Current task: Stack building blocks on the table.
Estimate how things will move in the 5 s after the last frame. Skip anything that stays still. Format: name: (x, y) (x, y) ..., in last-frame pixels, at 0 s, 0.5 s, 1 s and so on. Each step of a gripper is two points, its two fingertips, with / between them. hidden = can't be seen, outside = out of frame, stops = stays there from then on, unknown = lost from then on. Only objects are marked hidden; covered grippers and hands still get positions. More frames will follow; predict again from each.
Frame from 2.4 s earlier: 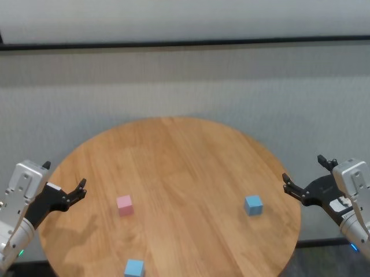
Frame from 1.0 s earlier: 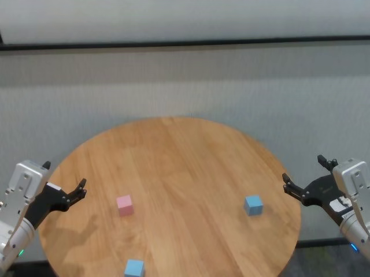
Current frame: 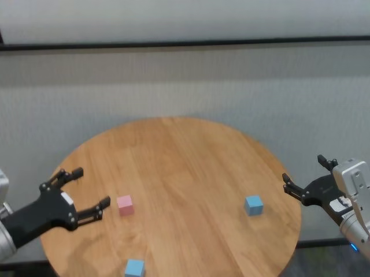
robot's left gripper: (86, 167)/(111, 194) (110, 201)/(129, 233) (127, 232)/(140, 267) (131, 237)/(145, 272) (133, 236)/(147, 269) (130, 234)/(145, 265) (128, 237)/(144, 268) (129, 240)/(145, 271) (133, 244)/(148, 276) (139, 248)/outside (143, 248)/outside

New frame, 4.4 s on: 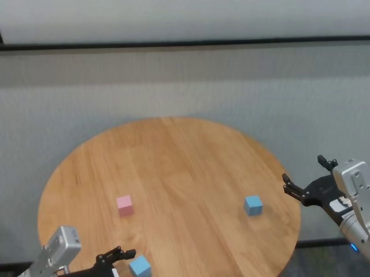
light blue cube: (140, 267) (140, 267) (140, 267) (140, 267) (140, 267) (144, 255) (150, 237) (165, 210) (174, 205) (180, 207) (184, 208)
robot's left gripper: (138, 247)/outside (143, 248)/outside (144, 248)/outside (144, 249)/(158, 276) (146, 251)/(155, 270) (148, 248)/(154, 261) (155, 223)/(162, 235) (168, 197)/(176, 207) (178, 192)/(185, 202) (185, 196)/(193, 206) (186, 196)/(194, 206)

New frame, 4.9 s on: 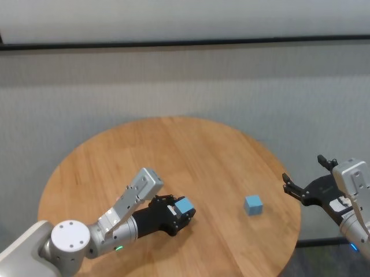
robot's left gripper: (187, 196)/(194, 206) (185, 197)/(192, 207) (185, 198)/(193, 208) (180, 192)/(193, 208) (169, 178)/(188, 202) (151, 174)/(172, 202) (136, 176)/(156, 206) stops
robot's right gripper: (284, 174)/(317, 158) (284, 174)/(317, 158) (284, 174)/(317, 158) (284, 174)/(317, 158) (284, 174)/(317, 158) (285, 174)/(317, 158) (282, 175)/(314, 159) (273, 180)/(305, 165) (259, 184)/(289, 171) (250, 190)/(279, 180) (245, 198)/(275, 189)

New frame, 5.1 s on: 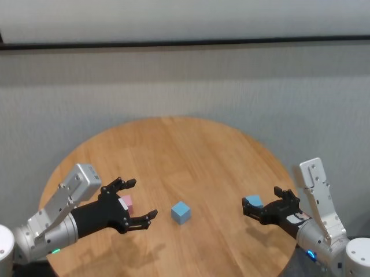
light blue cube: (253, 205) (253, 205) (253, 205) (253, 205) (253, 205) (253, 205) (253, 205) (253, 205) (253, 205) (252, 205) (237, 186)
robot's right gripper: (244, 200)/(274, 190) (241, 204)/(271, 194) (239, 206)/(268, 197) (236, 207)/(265, 197) (234, 208)/(263, 198) (234, 209)/(263, 199) (235, 209)/(264, 199) (236, 210)/(263, 201) (239, 210)/(259, 203) (242, 206)/(254, 201) (228, 190)/(238, 185)

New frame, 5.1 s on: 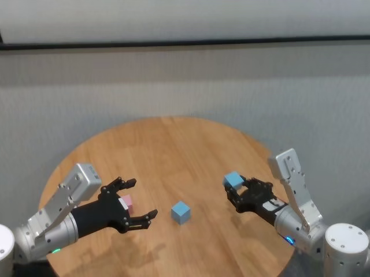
light blue cube: (233, 181) (216, 184) (199, 187) (188, 190) (185, 194) (185, 196) (183, 197) (181, 201) stops
robot's right gripper: (223, 187)/(233, 182) (199, 182)/(208, 176) (188, 189)/(197, 182) (181, 196)/(189, 188) (178, 199)/(186, 191) (178, 201)/(186, 194) (176, 202)/(184, 195) (175, 206)/(183, 198) stops

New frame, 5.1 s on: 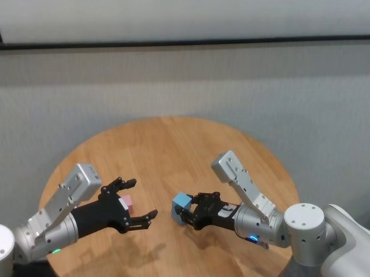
robot's left gripper: (137, 177)/(157, 206) (137, 177)/(157, 206) (137, 177)/(157, 206) (137, 177)/(157, 206) (136, 176)/(156, 205) (119, 173)/(140, 200) (105, 174)/(126, 200) (112, 182)/(133, 206) (115, 186)/(135, 209) stops
robot's right gripper: (175, 208)/(183, 200) (172, 209)/(184, 197) (176, 192)/(196, 174) (197, 175)/(221, 157) (209, 178)/(234, 162) stops

